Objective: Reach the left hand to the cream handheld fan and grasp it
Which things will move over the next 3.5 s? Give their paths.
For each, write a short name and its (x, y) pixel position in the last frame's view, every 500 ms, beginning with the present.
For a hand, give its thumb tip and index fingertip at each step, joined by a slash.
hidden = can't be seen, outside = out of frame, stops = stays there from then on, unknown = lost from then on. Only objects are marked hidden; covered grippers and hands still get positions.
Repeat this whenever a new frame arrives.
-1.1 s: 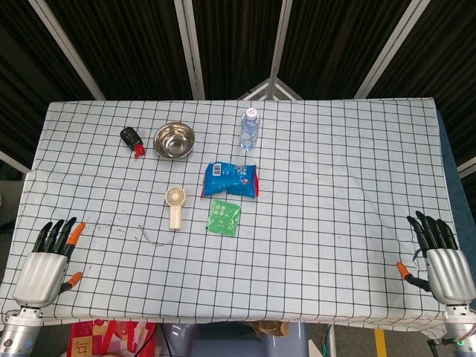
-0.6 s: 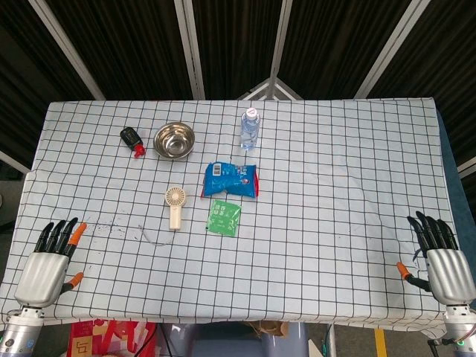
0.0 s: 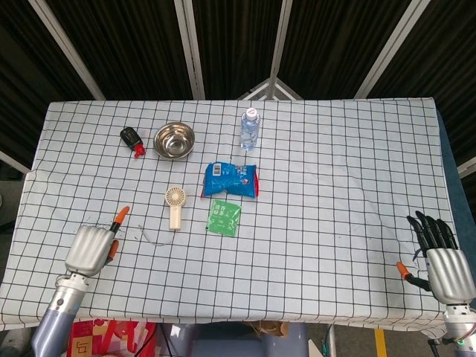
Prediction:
left hand: (117, 242)/(127, 208) (151, 236)/(162, 205) (161, 237)/(174, 206) (161, 239)/(176, 208) (162, 240)/(176, 208) (163, 241)/(177, 208) (166, 239)/(178, 206) (167, 233)/(176, 199)

